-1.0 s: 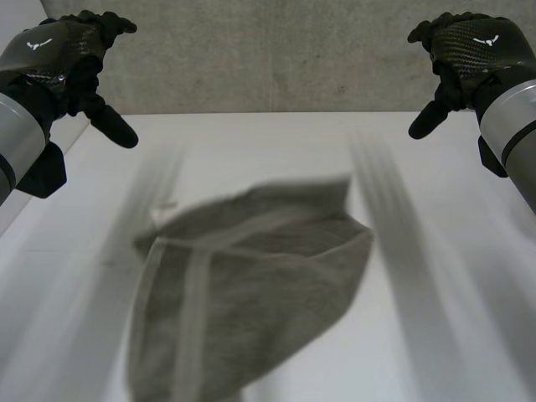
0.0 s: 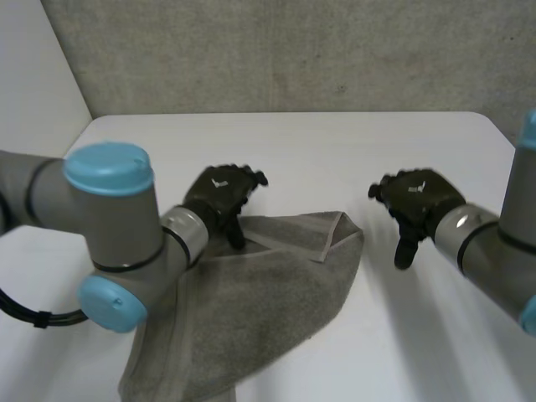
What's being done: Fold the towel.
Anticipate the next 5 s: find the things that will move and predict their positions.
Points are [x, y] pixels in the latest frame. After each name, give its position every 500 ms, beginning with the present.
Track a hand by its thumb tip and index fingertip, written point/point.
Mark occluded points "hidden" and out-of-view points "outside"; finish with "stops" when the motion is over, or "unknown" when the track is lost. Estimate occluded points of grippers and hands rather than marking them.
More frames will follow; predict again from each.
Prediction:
gray towel: [234, 296] [234, 296] [234, 296] [234, 296] [234, 296] [236, 294] [237, 292] [245, 280] [249, 228] [254, 165] [274, 194]
left robot hand: [239, 246]/[265, 183] [203, 284]/[223, 237] [178, 294]/[192, 256] [186, 292]/[199, 259] [183, 291]/[199, 246] [187, 285]/[204, 237] [192, 277]/[210, 229] [204, 270]/[222, 231] [185, 190]/[195, 167] [159, 111]/[165, 88] [164, 210]/[173, 191]
right robot hand: [401, 265]/[370, 196] [357, 264]/[327, 214] [329, 252]/[295, 222] [330, 245]/[296, 215] [331, 245]/[294, 207] [329, 232]/[297, 199] [326, 215]/[301, 191] [341, 192]/[326, 171] [378, 134]/[369, 115] [407, 90]/[405, 64] [418, 200]/[412, 152]

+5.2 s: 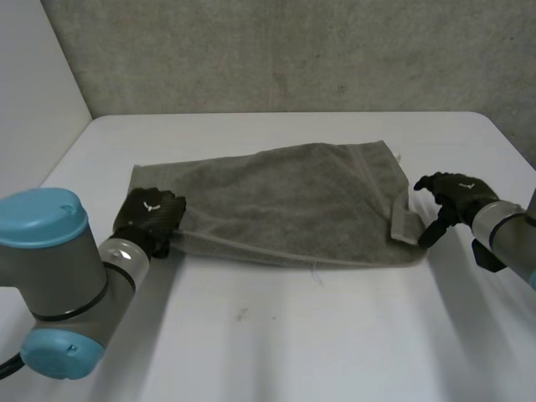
gray towel: [281, 205] [284, 200] [283, 195] [278, 192] [281, 200] [288, 210] [294, 219] [290, 223] [289, 226] [297, 230] [305, 233]
left robot hand: [166, 250]/[176, 233] [162, 203]/[172, 183] [155, 181]/[165, 161] [147, 192]/[155, 174] [152, 194]/[162, 175] [162, 192]/[173, 171] [171, 189]/[184, 167] [161, 231]/[174, 178] [153, 262]/[166, 185] [152, 255]/[164, 176] [150, 248]/[163, 166]
right robot hand: [422, 244]/[415, 188] [375, 265]/[351, 197] [362, 252]/[351, 215] [424, 237]/[420, 219] [437, 224]/[430, 202] [433, 211]/[422, 181] [430, 199]/[414, 159] [444, 236]/[429, 199] [442, 266]/[427, 229] [376, 262]/[354, 218] [310, 258]/[281, 208]

